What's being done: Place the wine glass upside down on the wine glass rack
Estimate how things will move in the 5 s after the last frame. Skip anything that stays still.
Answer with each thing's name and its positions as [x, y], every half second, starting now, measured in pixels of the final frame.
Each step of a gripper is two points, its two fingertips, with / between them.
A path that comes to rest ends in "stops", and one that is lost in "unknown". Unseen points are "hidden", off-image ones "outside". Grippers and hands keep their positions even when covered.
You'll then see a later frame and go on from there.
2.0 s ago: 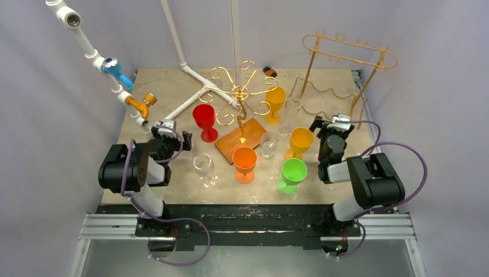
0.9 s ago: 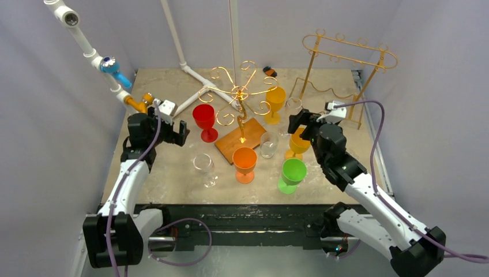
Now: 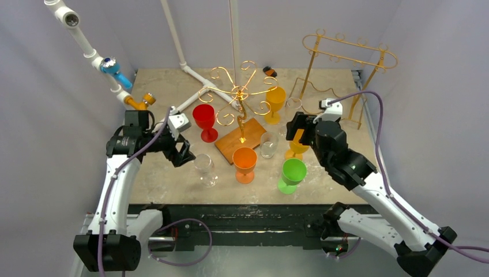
clear wine glass: [205, 169] [203, 169] [197, 170] [191, 177] [185, 132] [171, 111] [160, 104] [151, 102] [143, 99] [141, 99] [150, 100]
robot's left gripper: [185, 140]/[195, 156] [195, 148]/[201, 160] [193, 157]/[194, 160] [189, 164]/[190, 167] [174, 118]/[176, 122] [144, 107]/[149, 111] [138, 117]/[143, 120] [131, 122]/[137, 123] [127, 121]/[132, 122] [127, 122]/[133, 122] [135, 124]/[142, 124]
robot's right gripper: [288, 123]/[313, 125] [270, 131]/[295, 130] [260, 139]/[284, 136] [246, 150]/[270, 144] [229, 146]/[254, 140] [191, 138]/[205, 131] [161, 131]/[166, 125] [141, 124]/[148, 121] [129, 117]/[136, 116] [128, 117]/[135, 117] [139, 119]/[144, 119]

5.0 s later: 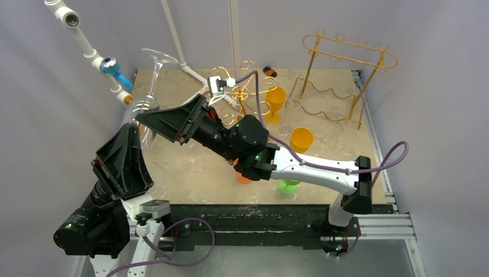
clear wine glass: [148, 100] [176, 97] [223, 96] [241, 124] [242, 122] [241, 120] [238, 121] [233, 125] [228, 130] [229, 132] [232, 132]
robot's left gripper: [133, 124]/[139, 124] [154, 123]/[173, 137] [167, 125]/[181, 149] [171, 120]/[188, 149] [173, 116]/[190, 142] [180, 110]/[192, 128] [181, 100]/[192, 114] [184, 94]/[195, 107] [185, 92]/[195, 105] stops
robot's right gripper: [136, 119]/[141, 118] [166, 112]/[176, 110] [212, 108]/[227, 101] [238, 144]/[257, 134] [237, 139]/[256, 127] [238, 136]/[256, 124] [233, 137]/[250, 125] [230, 140]/[246, 126] [228, 144]/[242, 129] stops

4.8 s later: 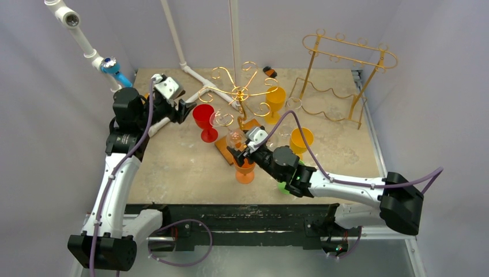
clear wine glass: [231, 133] [234, 131] [228, 131] [222, 132] [220, 132] [223, 133] [225, 132] stops
robot's right gripper: [228, 146]/[243, 131] [228, 142]/[244, 129] [226, 142]/[245, 127] [228, 144]/[248, 127] [226, 147]/[245, 130] [242, 140]/[263, 124] [255, 102]/[280, 94] [258, 107]/[279, 102] [253, 154]/[271, 146] [251, 161]/[263, 156] [263, 160]/[263, 160]

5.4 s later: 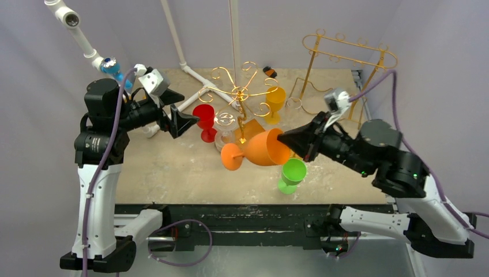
orange goblet: [258, 150] [239, 118] [229, 113] [219, 108] [214, 113] [208, 129] [201, 138] [198, 138] [221, 131] [268, 124] [277, 120]
robot's left gripper: [184, 97]/[199, 117] [189, 95]/[202, 117] [196, 98]/[206, 117] [198, 102]/[200, 107] [198, 102]/[199, 103] [189, 95]/[190, 97] [185, 100]/[185, 102] [186, 103]/[187, 105] [178, 90]/[190, 113] [178, 81]/[196, 113] [179, 86]/[195, 106]
robot's right gripper: [277, 134]/[278, 134] [260, 102]/[260, 102] [258, 85]/[258, 85] [240, 95]/[240, 95] [233, 104]/[239, 98] [252, 126]/[270, 103] [204, 144]/[218, 123] [197, 158]/[208, 135] [203, 156]/[213, 140] [255, 142]/[271, 131] [270, 137]/[288, 131]

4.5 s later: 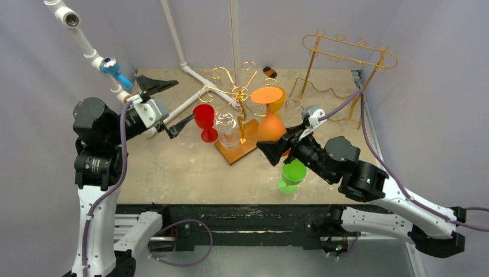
orange goblet: [271, 124] [277, 120] [273, 117] [265, 120] [264, 123] [265, 126] [264, 126] stops
robot's left gripper: [178, 81]/[196, 112] [179, 86]/[195, 106] [179, 88]/[195, 107] [183, 88]/[198, 105] [191, 86]/[205, 103] stops
robot's right gripper: [258, 141]/[275, 131] [270, 137]/[288, 131] [263, 132]/[281, 126] [257, 134]/[274, 127] [258, 140]/[274, 131] [257, 142]/[272, 132] [259, 142]/[274, 133] [258, 146]/[276, 137] [281, 132]/[298, 123] [264, 85]/[286, 84] [271, 78]/[285, 77]

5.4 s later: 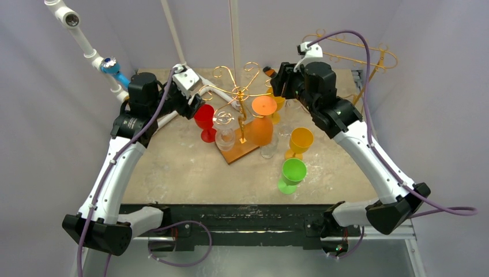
clear wine glass: [225, 132] [222, 132] [220, 132] [218, 131] [212, 129] [207, 128] [205, 127] stops
orange goblet: [262, 123] [260, 125] [258, 126] [256, 129] [249, 133] [240, 138] [230, 142] [231, 141] stops
gold spiral rack with wooden base: [240, 114] [241, 115] [242, 115] [242, 116] [240, 119] [238, 121] stops
short clear glass: [268, 145] [269, 145] [269, 146] [269, 148] [267, 155] [264, 163] [262, 169] stops
robot's left gripper: [192, 87]/[204, 101] [194, 88]/[203, 99] [196, 87]/[204, 97] [196, 87]/[204, 96] [197, 86]/[205, 94] [199, 86]/[205, 93] [200, 83]/[207, 91] [193, 76]/[204, 89] [193, 76]/[203, 88] [179, 65]/[195, 81] [177, 69]/[194, 85]
robot's right gripper: [272, 80]/[286, 79] [272, 83]/[279, 83] [277, 88]/[280, 88] [276, 93]/[279, 93] [274, 101]/[277, 101] [264, 118]/[266, 117] [260, 127]/[268, 126] [261, 128]/[278, 127] [264, 127]/[282, 125] [271, 150]/[283, 147] [267, 163]/[277, 161]

